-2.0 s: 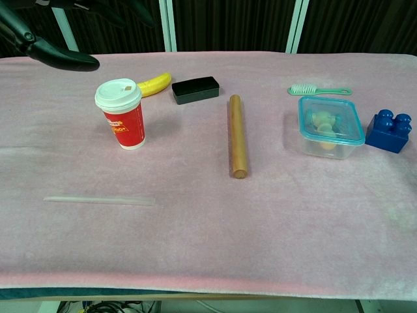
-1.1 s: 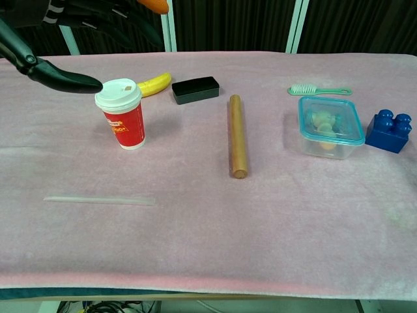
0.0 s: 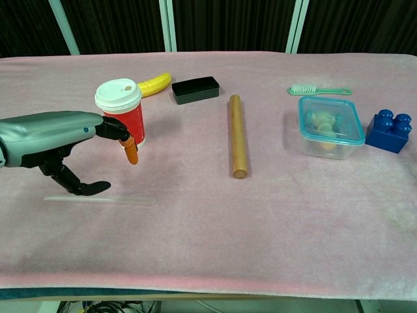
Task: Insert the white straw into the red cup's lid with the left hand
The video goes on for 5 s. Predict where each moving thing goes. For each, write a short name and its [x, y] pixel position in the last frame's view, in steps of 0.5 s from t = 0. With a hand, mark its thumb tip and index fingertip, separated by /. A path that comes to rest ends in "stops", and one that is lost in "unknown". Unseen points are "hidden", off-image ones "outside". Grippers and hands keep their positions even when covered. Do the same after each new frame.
translucent white straw: [99, 200] [99, 200] [99, 200] [98, 198] [98, 195] [100, 190] [113, 180] [142, 162] [184, 129] [192, 64] [171, 20]
left robot hand: [111, 185]/[135, 164] [121, 194]/[139, 177] [131, 203]/[145, 189] [134, 207]/[143, 197] [134, 207]/[141, 198] [134, 206]/[141, 199] [144, 194]/[151, 188] [172, 169]/[178, 161] [208, 130]/[213, 120] [212, 48]/[213, 38] [177, 0]/[180, 0]

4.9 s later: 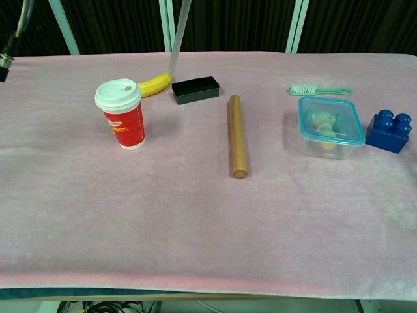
translucent white straw: [181, 23] [130, 10] [118, 23] [119, 30] [117, 34] [120, 35] [121, 38] [121, 43] [113, 52] [113, 66] [126, 85]
left robot hand: [189, 0]/[192, 0] [130, 0]/[133, 0] [114, 0]/[119, 0] [114, 0]/[118, 0] [111, 0]/[116, 0] [114, 0]/[119, 0] [115, 0]/[120, 0] [116, 4]/[120, 0] [110, 20]/[114, 13] [111, 40]/[115, 34] [123, 54]/[131, 46]

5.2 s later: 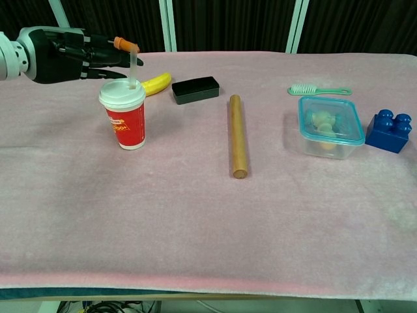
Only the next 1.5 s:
left robot hand: [129, 59]/[139, 50] [118, 55]/[137, 36] [89, 47]/[111, 13] [44, 40]/[62, 0]

